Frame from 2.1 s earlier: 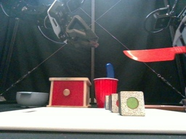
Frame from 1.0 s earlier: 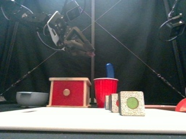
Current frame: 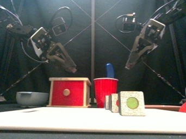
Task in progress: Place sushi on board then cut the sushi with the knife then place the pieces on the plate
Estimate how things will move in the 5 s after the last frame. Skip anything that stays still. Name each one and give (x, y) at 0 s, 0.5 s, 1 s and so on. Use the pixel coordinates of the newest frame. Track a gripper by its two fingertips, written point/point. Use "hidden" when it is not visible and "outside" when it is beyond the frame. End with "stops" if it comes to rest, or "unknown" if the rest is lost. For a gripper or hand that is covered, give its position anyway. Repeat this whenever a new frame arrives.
sushi piece with red centre: (112, 102) (112, 102) (112, 102) (112, 102) (125, 85) (131, 88) hidden hidden hidden hidden hidden
sushi piece with green centre: (117, 103) (117, 103) (117, 103) (117, 103) (117, 103) (117, 103) (117, 103) (117, 103) (117, 103) (117, 103) (119, 99)
robot's left gripper: (70, 65)/(69, 59) (66, 70)/(64, 64) (63, 72)/(61, 67) (63, 72)/(61, 67) (63, 72)/(61, 67) (63, 73)/(62, 69) (62, 76)/(61, 71) stops
robot's right gripper: (131, 55)/(128, 63) (113, 73)/(112, 78) (110, 85)/(111, 88) (111, 90)/(111, 92) (121, 74)/(121, 77) (129, 77)/(131, 79) (130, 96)/(133, 96) (129, 78)/(132, 80) (126, 65)/(124, 72) (120, 80)/(117, 85) (118, 92)/(116, 93)

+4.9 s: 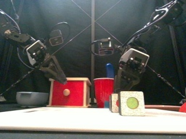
sushi piece with green centre: (117, 103) (128, 81) (148, 86) (150, 99) (150, 103) stops
sushi piece with red centre: (120, 103) (120, 103) (120, 103) (120, 103) (120, 103) (120, 103) (120, 103) (124, 100) (132, 91) (139, 83) hidden
robot's right gripper: (118, 91)/(116, 93) (128, 72)/(126, 75) (146, 82)/(147, 82) (148, 92)/(149, 93) (142, 84)/(145, 86) (133, 62)/(130, 70) (126, 70)/(122, 79) (123, 86)/(119, 91) (124, 81)/(122, 85) (138, 78)/(139, 80) (143, 97)/(146, 97)

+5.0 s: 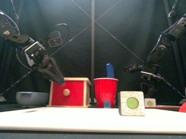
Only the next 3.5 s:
sushi piece with green centre: (131, 103) (131, 103) (131, 103) (131, 103) (133, 103) (135, 102) (149, 79) (168, 94)
robot's right gripper: (143, 96)/(146, 97) (141, 90)/(144, 91) (137, 57)/(135, 64) (133, 58)/(128, 71) (131, 71)/(123, 84) (132, 84)/(127, 89) (146, 71)/(146, 75) (164, 89)/(166, 89)

